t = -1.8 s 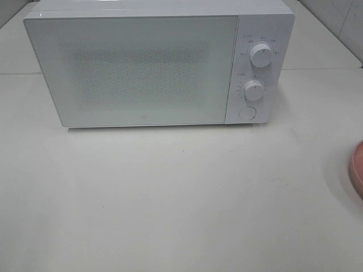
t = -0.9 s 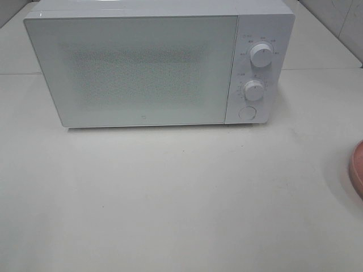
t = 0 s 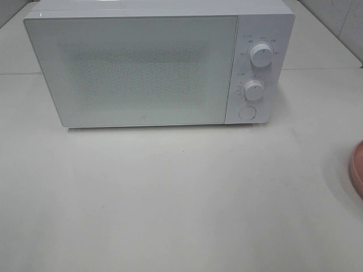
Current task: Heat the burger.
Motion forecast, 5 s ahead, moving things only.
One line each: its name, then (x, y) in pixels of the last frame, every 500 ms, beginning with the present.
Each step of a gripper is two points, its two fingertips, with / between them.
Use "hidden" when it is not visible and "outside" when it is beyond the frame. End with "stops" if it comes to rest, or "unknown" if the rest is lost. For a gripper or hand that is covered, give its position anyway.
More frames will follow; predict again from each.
black robot gripper: outside outside outside outside outside (275, 124)/(280, 112) (260, 128)/(266, 118) (261, 134)/(265, 129) (272, 130)/(274, 125) (273, 134)/(274, 130) (267, 121)/(268, 116)

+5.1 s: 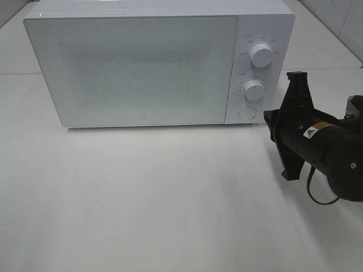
white microwave door: (135, 71) (135, 71) (135, 71) (135, 71) (135, 71) (135, 71) (135, 71) (124, 95) (105, 120) (100, 125) (99, 125)
black robot gripper: (266, 117)/(267, 112) (249, 120)/(250, 116) (247, 118)/(248, 114) (245, 117)/(246, 113) (244, 116)/(244, 112) (244, 113)/(245, 109) (244, 113)/(244, 109) (244, 112)/(245, 108) (244, 112)/(245, 108) (242, 111)/(242, 107) (238, 120)/(239, 115)

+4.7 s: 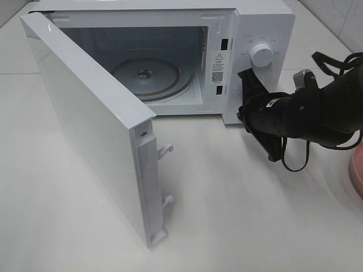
pink plate: (360, 169) (360, 169) (360, 169) (360, 169) (360, 169) (360, 169) (360, 169) (360, 169) (360, 175) (360, 184) hidden
black robot gripper: (239, 116)/(240, 112) (238, 122)/(239, 118) (251, 132)/(252, 128) (308, 154)/(313, 149) (314, 165)/(328, 156) (320, 175)/(343, 164) (324, 185)/(354, 171) (325, 192)/(353, 177) (337, 196)/(354, 185) (348, 195)/(353, 190) (355, 194)/(359, 190)

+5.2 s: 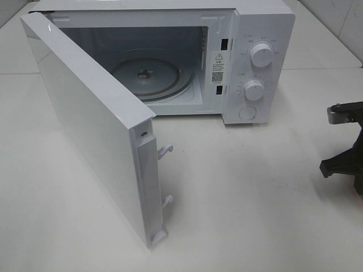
pink plate: hidden hidden hidden hidden hidden hidden (356, 159) (345, 164) (331, 164) (306, 147) (279, 131)
burger with lettuce: hidden hidden hidden hidden hidden hidden hidden hidden hidden (324, 120) (293, 105)
black robot gripper: (360, 194)/(362, 189) (361, 184)/(362, 180) (362, 183)/(362, 178) (361, 183)/(362, 178) (362, 173)/(362, 168) (361, 192)/(362, 184) (347, 190)/(352, 181) (334, 193)/(338, 184) (321, 193)/(325, 183) (308, 177)/(311, 168) (289, 161)/(290, 151)

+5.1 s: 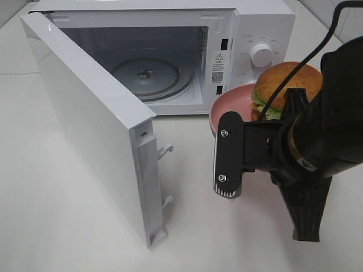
pink plate: (273, 128) (243, 122) (204, 115) (192, 108) (186, 105) (183, 108) (182, 112) (164, 112) (153, 102) (143, 91) (136, 78)
burger with lettuce: (288, 102) (255, 96) (214, 88) (201, 80) (194, 76) (191, 81) (189, 85) (166, 85) (156, 79) (144, 70) (136, 61)
black robot gripper: (285, 158)/(286, 147) (261, 151)/(262, 141) (231, 143)/(232, 133) (224, 133)/(225, 123) (221, 126)/(223, 117) (221, 127)/(223, 119) (218, 131)/(220, 123) (196, 130)/(198, 121) (181, 120)/(183, 112) (167, 108)/(168, 101) (156, 94)/(158, 87)

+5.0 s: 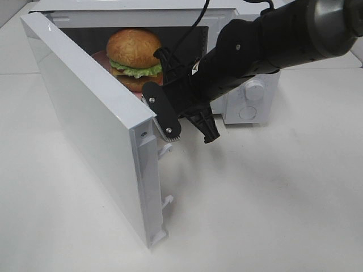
pink plate: (136, 78) (132, 71) (138, 67) (142, 68) (141, 72) (140, 73) (141, 75) stops
burger with lettuce: (136, 61) (132, 56) (137, 51) (141, 51) (140, 56) stops
black robot gripper: (156, 94)/(158, 87) (149, 86)/(151, 79) (152, 80)/(154, 73) (155, 80)/(157, 73) (157, 86)/(157, 75) (162, 93)/(158, 68) (174, 101)/(167, 63) (183, 104)/(173, 46) (193, 103)/(191, 49) (204, 103)/(209, 51) (220, 106)/(240, 60)

